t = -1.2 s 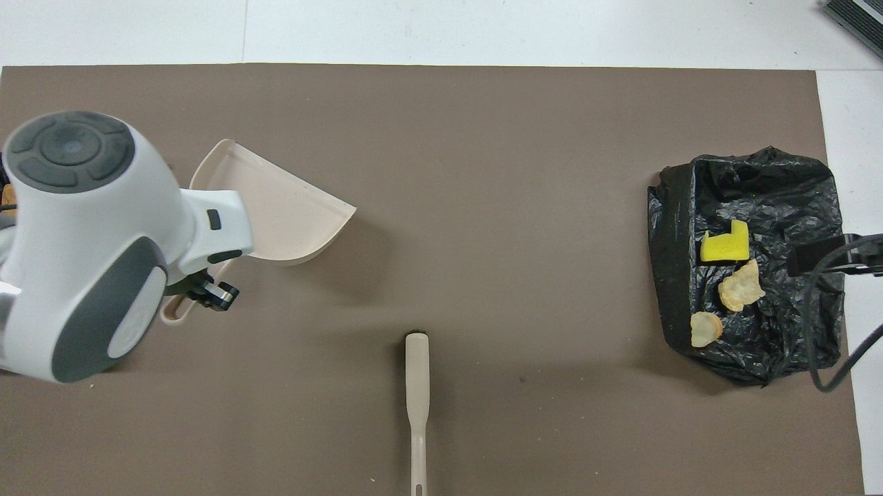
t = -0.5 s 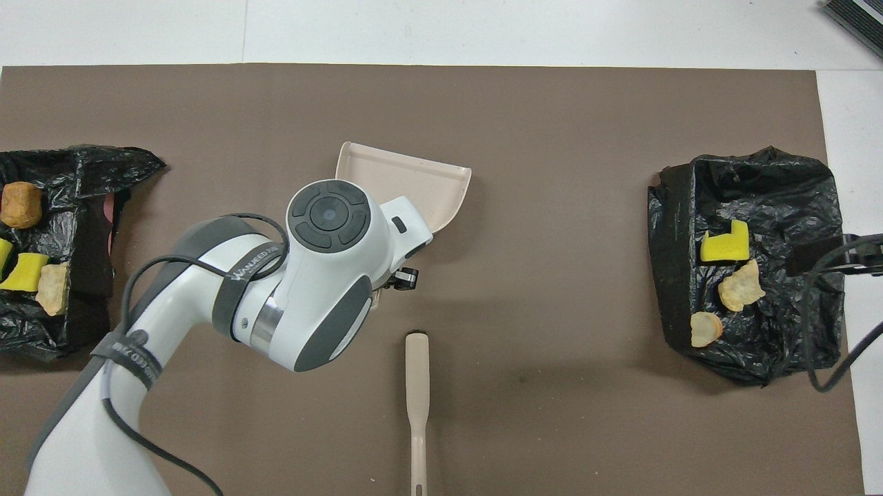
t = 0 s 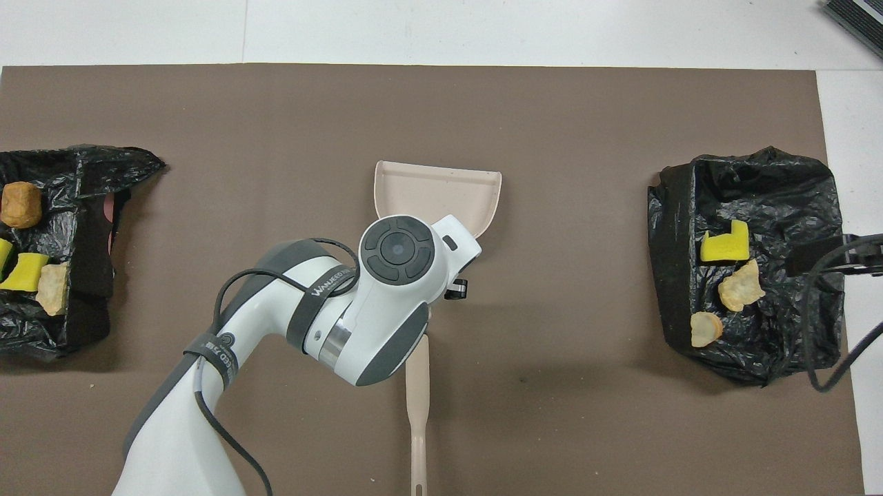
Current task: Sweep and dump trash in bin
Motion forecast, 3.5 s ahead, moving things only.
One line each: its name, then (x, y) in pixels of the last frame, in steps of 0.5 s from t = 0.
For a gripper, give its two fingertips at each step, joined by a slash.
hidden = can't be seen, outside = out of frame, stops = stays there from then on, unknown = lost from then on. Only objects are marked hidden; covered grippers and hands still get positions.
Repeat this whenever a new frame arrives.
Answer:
robot's left gripper: (434, 290)/(416, 288) (435, 279)/(391, 278) (365, 218)/(310, 222) (266, 192)/(205, 194) (172, 192)/(108, 192) (99, 222)/(27, 221) (88, 258)/(13, 255) (89, 265)/(15, 257)

